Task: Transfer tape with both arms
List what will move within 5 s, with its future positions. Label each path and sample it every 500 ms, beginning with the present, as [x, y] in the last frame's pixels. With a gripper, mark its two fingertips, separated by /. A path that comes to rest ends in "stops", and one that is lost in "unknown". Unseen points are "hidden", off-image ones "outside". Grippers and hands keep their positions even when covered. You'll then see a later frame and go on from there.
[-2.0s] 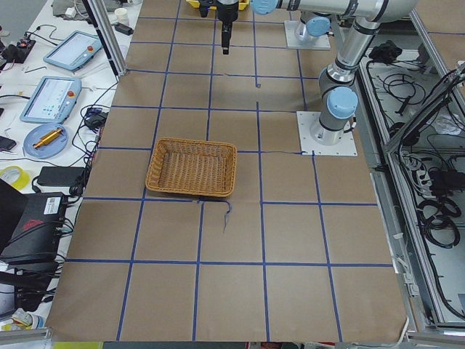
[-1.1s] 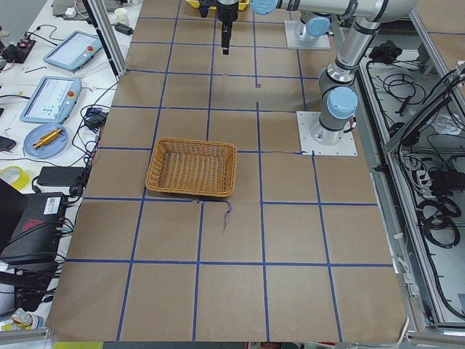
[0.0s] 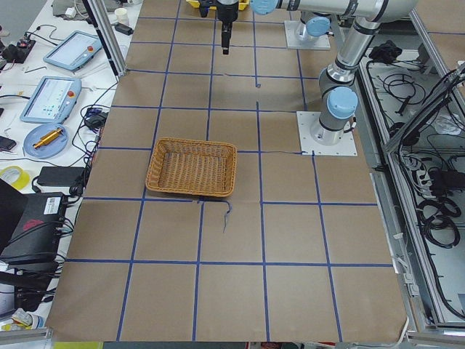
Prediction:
robot's right gripper: outside outside outside outside outside outside outside outside outside outside [205, 19]/[205, 17]

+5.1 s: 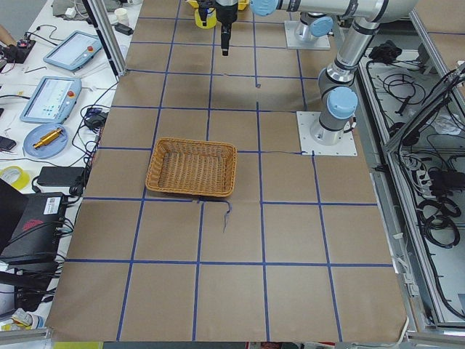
yellow tape roll: [206, 18] [203, 48] [204, 63] [206, 70] [207, 71] [207, 71] [207, 71] [207, 70] [206, 69] [206, 68] [206, 97]
robot's left gripper: [226, 56]/[227, 42] [226, 56]/[227, 42] [226, 56]/[227, 42] [226, 56]/[227, 42] [225, 57]/[226, 43] [217, 64]/[214, 50] [214, 66]/[207, 54] [215, 74]/[207, 64] [217, 79]/[213, 73] [210, 76]/[209, 73] [204, 92]/[204, 89]
robot's right gripper: [204, 25]/[204, 23] [201, 57]/[201, 54] [201, 75]/[202, 73] [203, 74]/[205, 69] [204, 54]/[207, 43] [206, 18]/[208, 8] outside stops

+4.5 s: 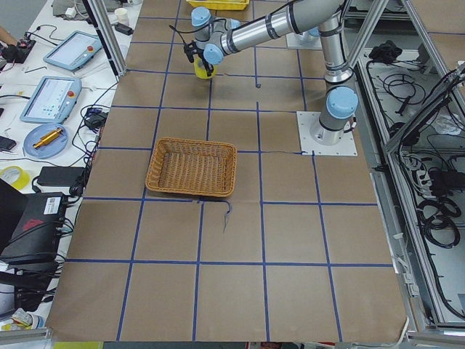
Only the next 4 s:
yellow tape roll: [206, 68] [206, 99] [207, 129] [206, 149] [203, 156] [200, 163] stops
robot's left gripper: [210, 76]/[208, 74] [204, 94]/[203, 91] [204, 135]/[206, 131] [196, 167]/[198, 163] [194, 175]/[198, 167] [193, 158]/[200, 144] [204, 100]/[208, 87] [216, 61]/[217, 49] [219, 53]/[220, 40]

